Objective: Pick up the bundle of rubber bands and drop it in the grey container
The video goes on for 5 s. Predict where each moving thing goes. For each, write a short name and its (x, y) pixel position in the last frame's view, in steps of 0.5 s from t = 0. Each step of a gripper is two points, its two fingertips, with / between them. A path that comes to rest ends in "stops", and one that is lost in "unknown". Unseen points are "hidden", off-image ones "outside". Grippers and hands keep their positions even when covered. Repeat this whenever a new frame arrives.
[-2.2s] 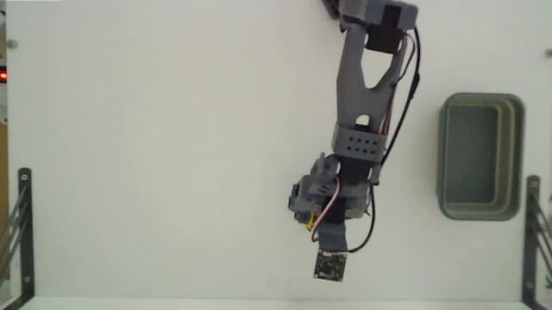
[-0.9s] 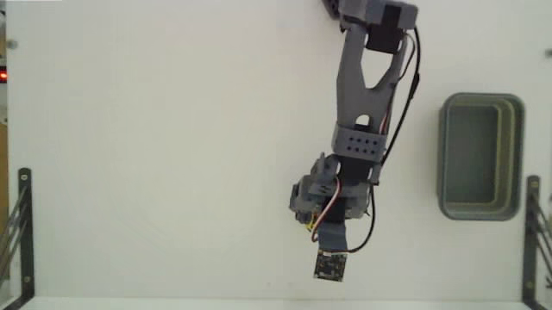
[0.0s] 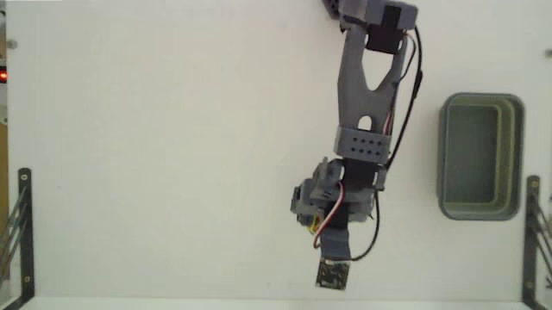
bundle of colorful rubber bands: (320, 220) (323, 229) (323, 232) (324, 235) (333, 236) (357, 234) (399, 225) (442, 210) (467, 196) (492, 182) (490, 176)
gripper: (328, 221)/(328, 217) (330, 228)/(331, 223) (333, 232)/(333, 227) (333, 233)/(334, 228) (337, 234)/(338, 229) (366, 230)/(366, 226) (404, 221)/(403, 216) (450, 203)/(449, 198) (482, 182)/(480, 178) (501, 169)/(498, 165) (505, 167)/(502, 163)

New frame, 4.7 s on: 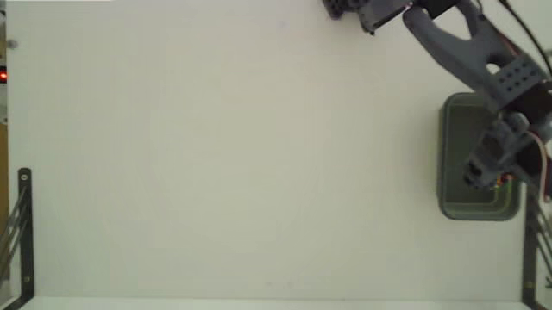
bundle of colorful rubber bands: (502, 177) (483, 175) (464, 173) stops
gripper: (505, 167)/(502, 163) (505, 166)/(475, 127) (508, 165)/(459, 100) (508, 165)/(459, 100) (508, 165)/(459, 100) (508, 164)/(458, 100) (494, 163)/(449, 97) (465, 163)/(429, 92) (429, 154)/(405, 82) (397, 140)/(386, 67) (379, 128)/(376, 58)

